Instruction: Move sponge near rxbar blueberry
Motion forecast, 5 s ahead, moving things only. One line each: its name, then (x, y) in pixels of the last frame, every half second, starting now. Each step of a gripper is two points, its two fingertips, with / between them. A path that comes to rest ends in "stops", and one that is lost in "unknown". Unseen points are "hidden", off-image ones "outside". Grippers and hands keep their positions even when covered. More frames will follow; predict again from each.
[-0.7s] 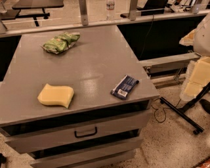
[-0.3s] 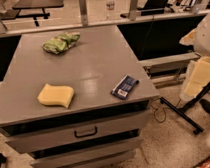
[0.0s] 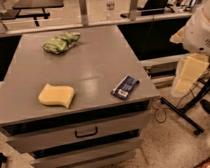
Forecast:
yellow sponge: (56, 95) (56, 95) (56, 95) (56, 95) (56, 95) (56, 95) (56, 94) (60, 88) (75, 73) (92, 63) (105, 65)
robot gripper: (177, 95)/(170, 41) (142, 88)/(133, 37) (107, 88)/(102, 38) (79, 95)/(77, 46) (60, 106)/(61, 58) (58, 110)/(60, 68) (59, 107)/(62, 79) (65, 97)/(69, 82) (82, 81)/(85, 68) (99, 71)/(101, 59) (113, 72)/(112, 59)

